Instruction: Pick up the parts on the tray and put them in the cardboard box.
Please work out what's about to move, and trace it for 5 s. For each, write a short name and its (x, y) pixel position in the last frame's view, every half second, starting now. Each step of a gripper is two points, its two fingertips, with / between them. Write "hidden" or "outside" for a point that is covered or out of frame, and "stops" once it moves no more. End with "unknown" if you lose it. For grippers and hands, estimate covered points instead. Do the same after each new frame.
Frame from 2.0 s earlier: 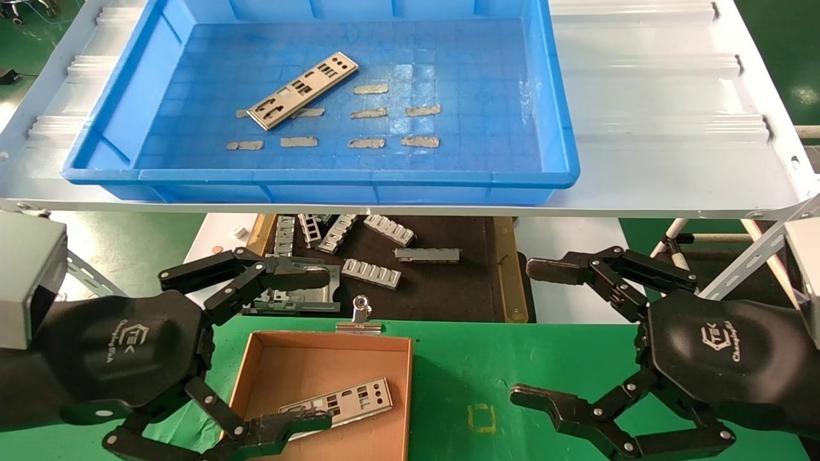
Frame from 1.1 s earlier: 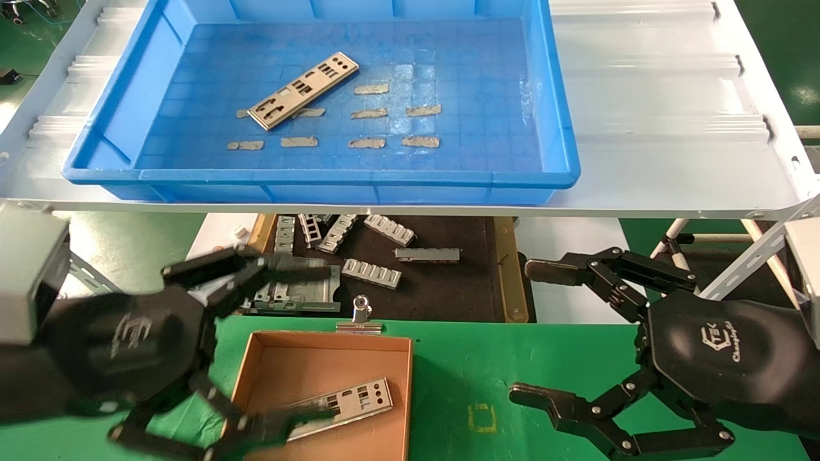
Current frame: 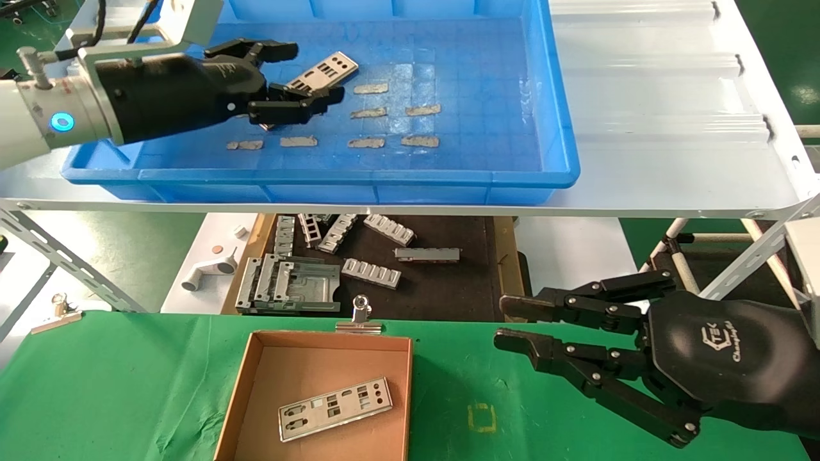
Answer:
left gripper: (297, 50)/(343, 93) (283, 47)/(332, 82) (292, 58)/(340, 95) (304, 61)/(341, 89) (312, 63)/(336, 82) (310, 59)/(334, 77) (307, 53)/(332, 72) (306, 51)/(331, 70) (305, 53)/(330, 71) (305, 55)/(328, 73) (309, 49)/(331, 67)

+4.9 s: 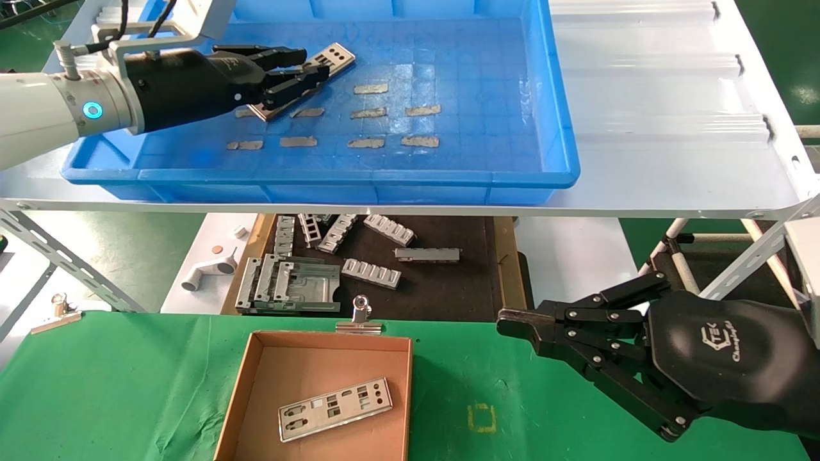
silver metal I/O shield plate: (301, 79) (313, 54) (335, 98) (324, 235) (325, 351) (330, 402) (332, 407) stops
left gripper: (306, 55)/(329, 72) (318, 23)/(340, 47) (339, 70)/(349, 109) (325, 202)/(331, 257) (341, 320)/(347, 365) (348, 377)/(356, 413) (347, 385)/(356, 419) (349, 385)/(358, 417) (351, 386)/(361, 417) (348, 384)/(360, 420) (342, 376)/(359, 431)

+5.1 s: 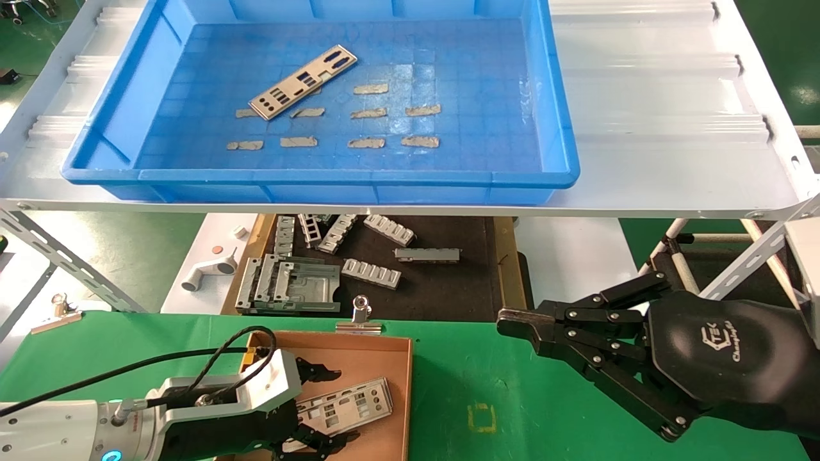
left gripper: (341, 374)/(359, 434) (344, 351)/(365, 420) (347, 327)/(370, 406) (352, 306)/(374, 396) (346, 290)/(362, 398) (332, 278)/(338, 415) stops
right gripper: (498, 316)/(497, 325) (500, 309)/(495, 332) (501, 302)/(494, 339) (510, 284)/(498, 365) (524, 271)/(507, 387) (528, 268)/(511, 393) stops

